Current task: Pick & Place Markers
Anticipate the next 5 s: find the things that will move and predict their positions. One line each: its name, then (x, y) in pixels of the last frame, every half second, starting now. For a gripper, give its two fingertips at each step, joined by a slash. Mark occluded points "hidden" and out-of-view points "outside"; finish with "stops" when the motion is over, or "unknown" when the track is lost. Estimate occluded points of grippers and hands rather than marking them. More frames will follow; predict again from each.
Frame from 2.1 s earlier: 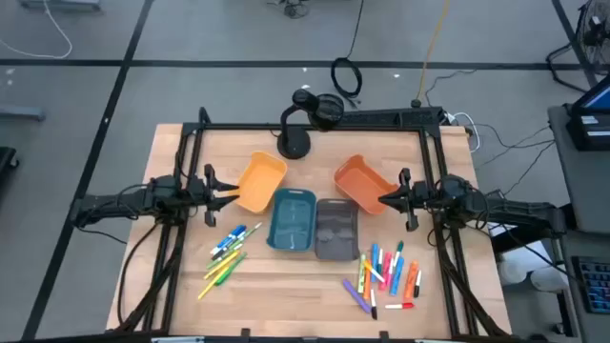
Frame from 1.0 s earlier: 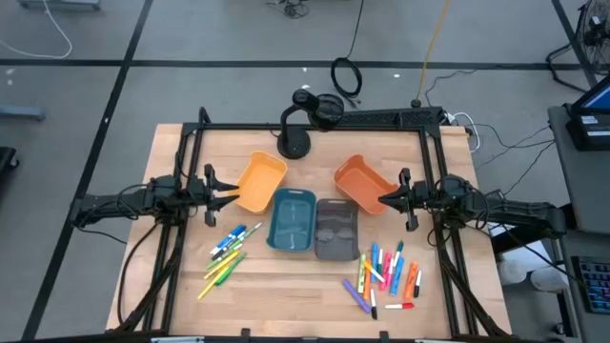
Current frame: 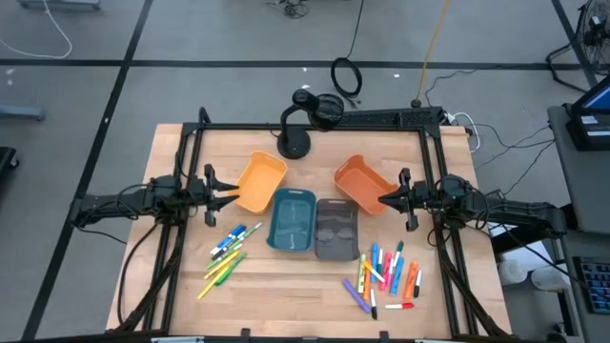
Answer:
robot's right gripper: (377, 201)/(377, 201) (377, 201)/(377, 201) (377, 201)/(377, 201) (378, 200)/(378, 200) (383, 184)/(382, 183) (385, 200)/(385, 199) (368, 262)/(364, 251) (353, 275)/(356, 262) (378, 273)/(384, 263) (378, 276)/(383, 268) (376, 277)/(381, 269)

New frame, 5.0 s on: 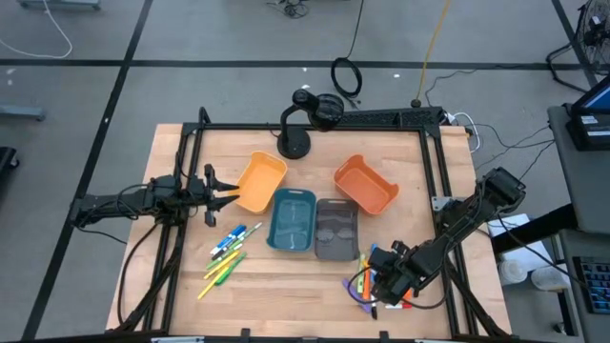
white marker with yellow cap: (375, 272) (375, 272) (375, 268) (377, 257) (355, 228) (348, 205) (340, 195) (328, 184) (323, 192) (324, 198) (324, 200)
robot's left gripper: (239, 188)/(239, 196) (239, 188)/(239, 196) (239, 188)/(239, 196) (239, 188)/(239, 196) (238, 187)/(239, 195) (232, 181)/(232, 188) (230, 164)/(232, 170) (265, 165)/(270, 177) (317, 176)/(318, 195) (324, 189)/(323, 210) (323, 191)/(321, 212)
robot's right gripper: (376, 277)/(381, 269) (380, 275)/(381, 273) (379, 275)/(380, 274) (380, 260)/(380, 259) (349, 228)/(349, 226) (344, 202)/(344, 200) (338, 185)/(338, 184) (321, 185)/(321, 184) (315, 191)/(315, 190) (315, 196)/(315, 194) (315, 200)/(316, 198)

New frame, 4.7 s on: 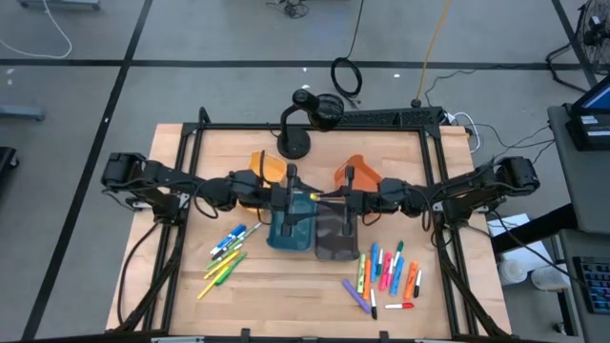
white marker with yellow cap: (324, 199) (324, 200) (321, 197) hidden hidden hidden (261, 183) hidden hidden hidden hidden
robot's left gripper: (323, 193)/(321, 213) (323, 191)/(321, 212) (322, 198)/(322, 202) (273, 168)/(274, 171) (264, 172)/(266, 174) (262, 173)/(269, 181) (262, 172)/(269, 181) (284, 157)/(288, 169) (293, 145)/(296, 158) stops
robot's right gripper: (315, 198)/(315, 197) (315, 200)/(316, 198) (315, 202)/(315, 199) (336, 192)/(340, 179) (341, 194)/(345, 182) (340, 201)/(343, 188) (356, 231)/(358, 219) (395, 237)/(404, 232) (396, 250)/(407, 248) (397, 242)/(408, 240) (398, 248)/(409, 246)

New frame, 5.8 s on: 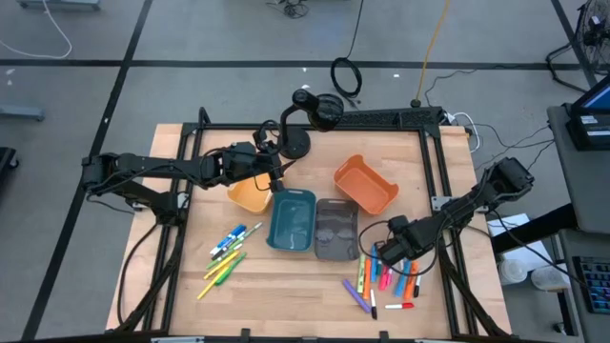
white marker with green cap: hidden hidden hidden (354, 197) (337, 207) (332, 210) (321, 202) (302, 189) (282, 178) (260, 176) (261, 188)
robot's left gripper: (292, 147)/(296, 160) (292, 147)/(296, 159) (292, 145)/(297, 158) (306, 170)/(306, 185) (317, 204)/(314, 220) (333, 201)/(332, 216) (338, 209)/(337, 219) (332, 207)/(332, 210) (285, 165)/(286, 167) (263, 174)/(265, 175) (263, 179)/(269, 185)
robot's right gripper: (399, 248)/(403, 247) (395, 241)/(397, 240) (380, 219)/(381, 218) (354, 193)/(355, 191) (330, 208)/(330, 205) (328, 211)/(328, 208) (328, 210)/(328, 208) (334, 199)/(337, 191) (348, 197)/(353, 186) stops

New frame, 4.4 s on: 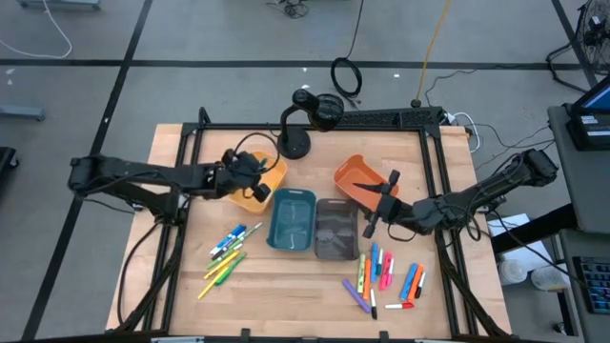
white marker with green cap: (259, 173) (261, 188) hidden hidden (263, 191) (263, 191) hidden hidden hidden hidden hidden
thick blue marker: (409, 282) (409, 282) (409, 282) (409, 282) (409, 282) (409, 282) hidden (409, 282) (409, 282) (409, 280) (396, 275)
thick orange marker: (416, 283) (416, 283) (416, 283) (416, 283) (416, 283) (416, 283) hidden hidden hidden hidden (403, 277)
robot's left gripper: (264, 167)/(266, 169) (263, 179)/(269, 185) (267, 177)/(272, 184) (291, 182)/(293, 192) (297, 216)/(293, 228) (297, 220)/(293, 232) (299, 197)/(298, 209) (300, 186)/(299, 197) (301, 177)/(300, 189) stops
robot's right gripper: (348, 194)/(353, 183) (348, 195)/(353, 184) (348, 195)/(353, 184) (348, 195)/(353, 184) (345, 221)/(346, 209) (359, 267)/(356, 254) (413, 284)/(421, 276) (416, 301)/(427, 299) (425, 291)/(432, 289) (425, 285)/(432, 283) (421, 280)/(428, 279)

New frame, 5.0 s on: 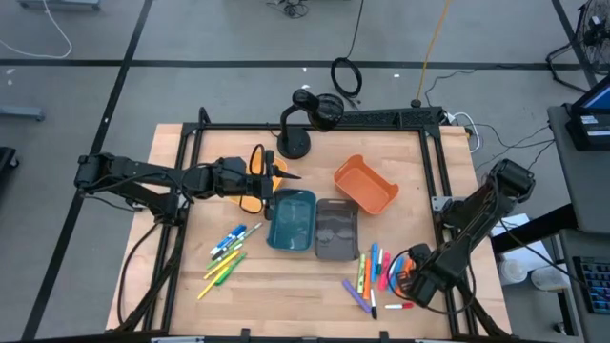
white marker with black cap: hidden hidden hidden hidden (402, 270) (365, 234) (342, 217) (337, 217) stops
robot's left gripper: (301, 178)/(301, 190) (301, 178)/(300, 190) (301, 178)/(300, 190) (301, 178)/(300, 190) (301, 178)/(300, 190) (302, 189)/(300, 202) (309, 195)/(307, 207) (321, 199)/(320, 212) (331, 209)/(330, 222) (340, 213)/(338, 227) (340, 214)/(339, 226)
robot's right gripper: (421, 280)/(428, 279) (415, 280)/(422, 278) (415, 277)/(422, 276) (415, 278)/(417, 278) (403, 273)/(404, 273) (364, 218)/(365, 217) (336, 216)/(336, 214) (330, 217)/(330, 215) stops

